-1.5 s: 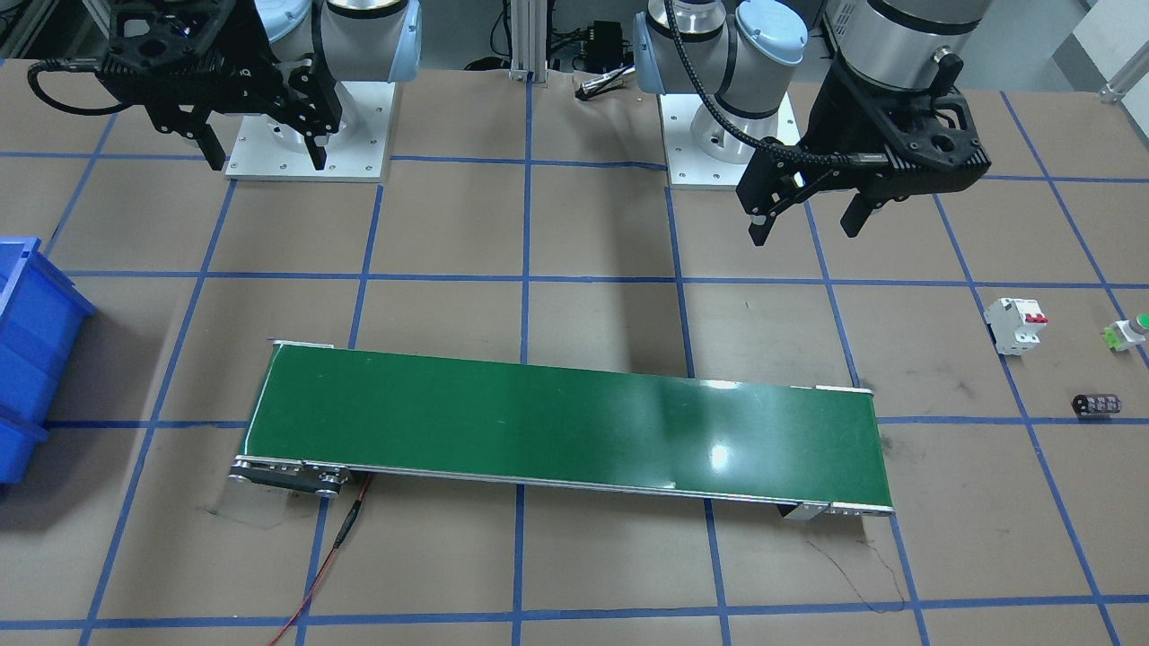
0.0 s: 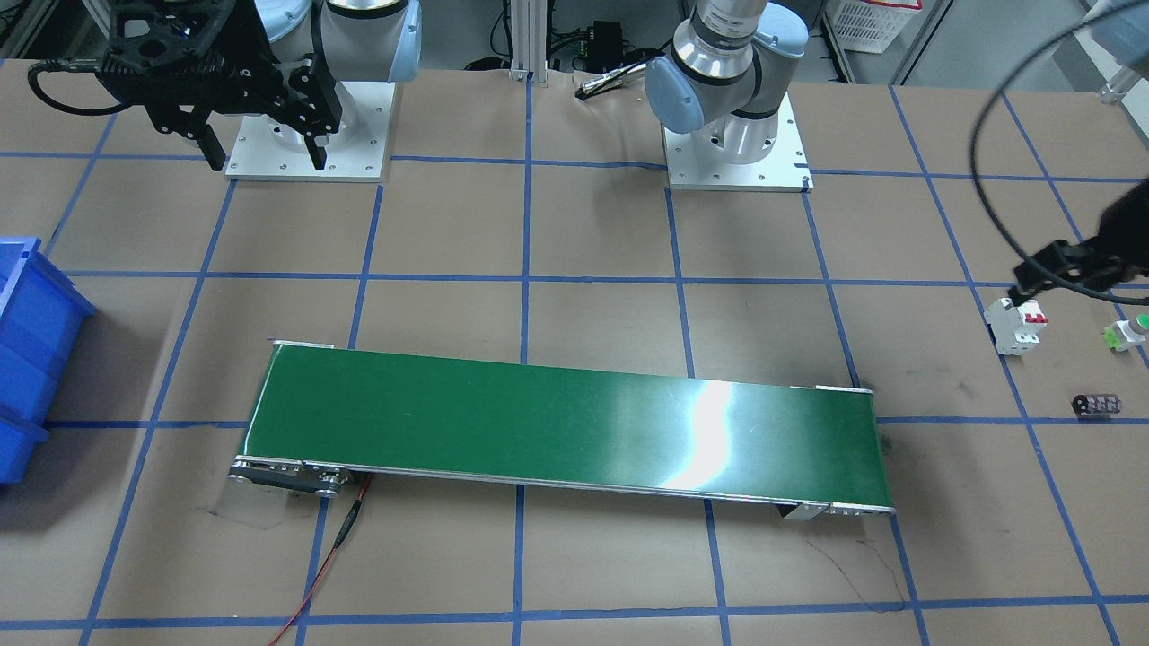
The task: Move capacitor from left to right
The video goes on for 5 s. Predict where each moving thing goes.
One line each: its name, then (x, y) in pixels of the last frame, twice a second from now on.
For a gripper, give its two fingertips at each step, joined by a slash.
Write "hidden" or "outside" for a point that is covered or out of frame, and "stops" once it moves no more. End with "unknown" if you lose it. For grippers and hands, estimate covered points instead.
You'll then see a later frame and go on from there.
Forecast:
robot's left gripper: (1101, 290)/(1033, 299) outside/(1100, 333) outside/(1126, 367) outside/(1117, 383) outside/(1115, 399) outside/(1103, 405) (1146, 406)/(1090, 408) (1140, 412)/(1085, 413) (1134, 414)/(1080, 414) (1127, 415)/(1080, 415) (1115, 411)/(1082, 411)

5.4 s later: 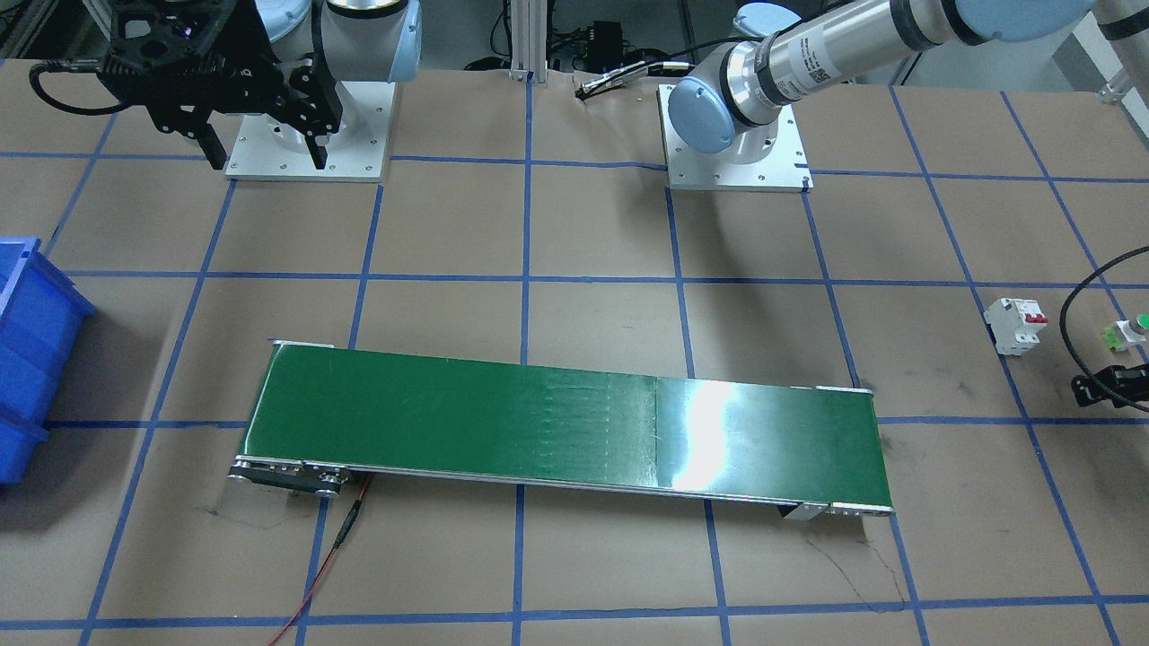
black cylindrical capacitor: (1097, 389) hidden hidden hidden hidden hidden (856, 446) (843, 443) (846, 437) (855, 427) (792, 418)
robot's left gripper: (1119, 391)/(1088, 391) outside/(1125, 382) (1071, 409)/(1028, 412) (927, 414)/(886, 424) (868, 405)/(838, 428) (863, 425)/(849, 461) (872, 437)/(868, 475) (853, 431)/(853, 469) (857, 421)/(856, 458) (888, 399)/(885, 457) (878, 396)/(878, 462)

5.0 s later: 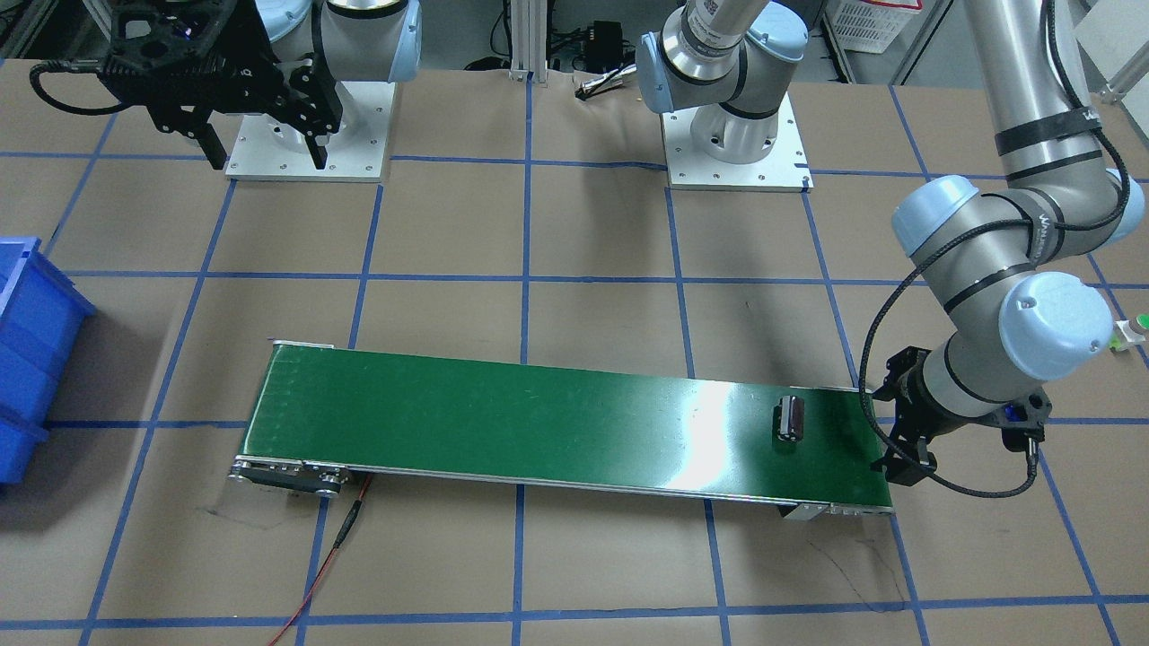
black cylindrical capacitor: (790, 418) (759, 417) (729, 416) (699, 415) (675, 415) (642, 411) (606, 406) (571, 402) (538, 399) (505, 397) (472, 395)
robot's left gripper: (878, 396)/(878, 462) (876, 368)/(874, 435) (862, 332)/(835, 391) (870, 327)/(810, 363) (879, 317)/(810, 342) (890, 295)/(813, 311) (895, 255)/(815, 268) (883, 256)/(804, 267) (864, 256)/(783, 263) (812, 252)/(729, 254) (800, 250)/(716, 251)
robot's right gripper: (321, 166)/(228, 167) (330, 192)/(240, 194) (362, 272)/(283, 274) (368, 333)/(293, 334) (378, 348)/(310, 348) (376, 355)/(309, 355) (376, 364)/(310, 366) (391, 368)/(326, 377) (391, 370)/(327, 378) (391, 380)/(328, 381) (390, 381)/(327, 382)

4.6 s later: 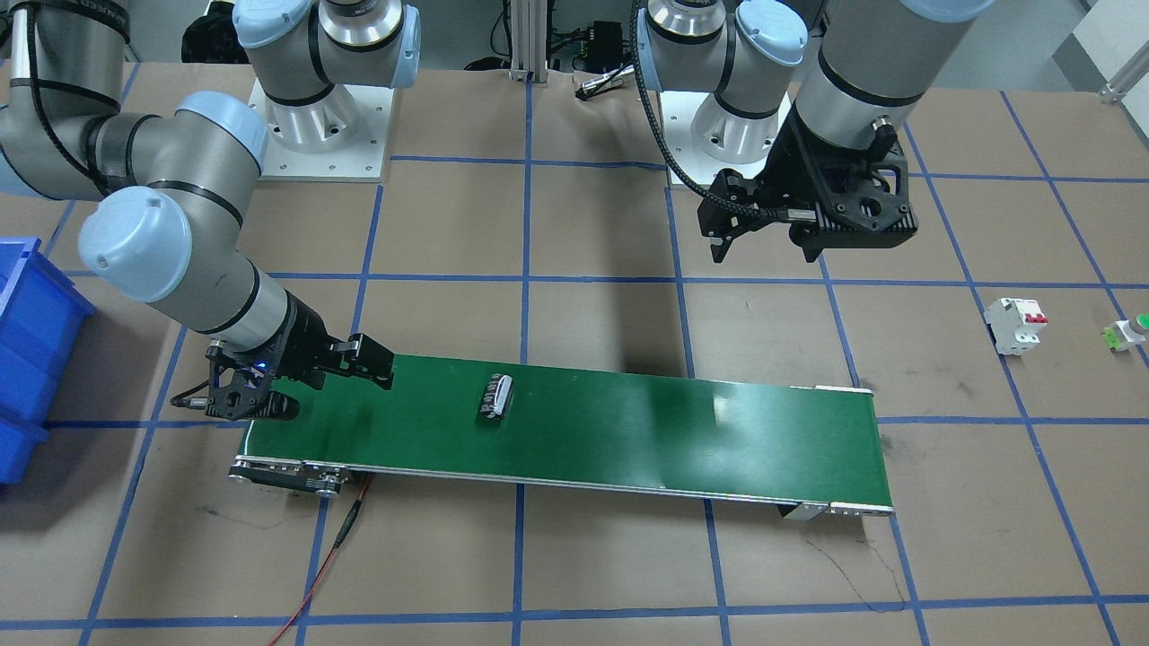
black cylindrical capacitor: (496, 397) (461, 395) (427, 393) (394, 391) (373, 391) hidden hidden hidden hidden hidden hidden
robot's right gripper: (391, 381)/(328, 381) (390, 382)/(328, 382) (403, 386)/(339, 386) (413, 395)/(351, 393) (395, 391)/(352, 390) (350, 388)/(323, 388) (213, 373)/(182, 376) outside outside outside outside

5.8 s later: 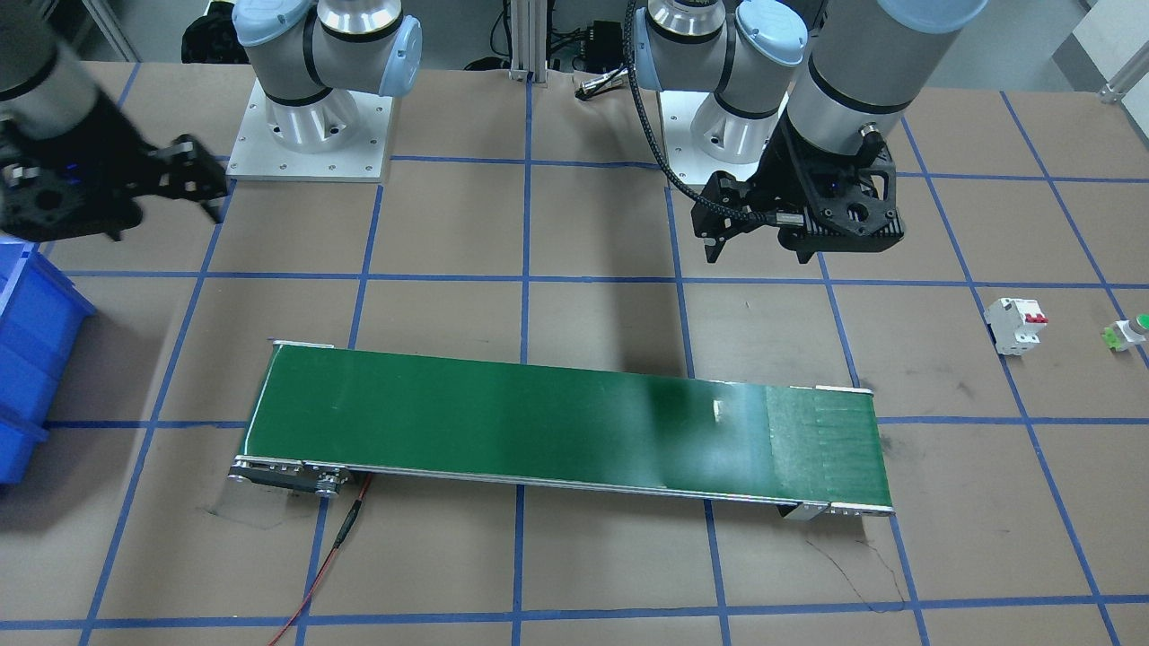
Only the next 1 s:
robot's right gripper: (214, 217)/(121, 233) (321, 192)/(232, 201) (332, 191)/(243, 198)

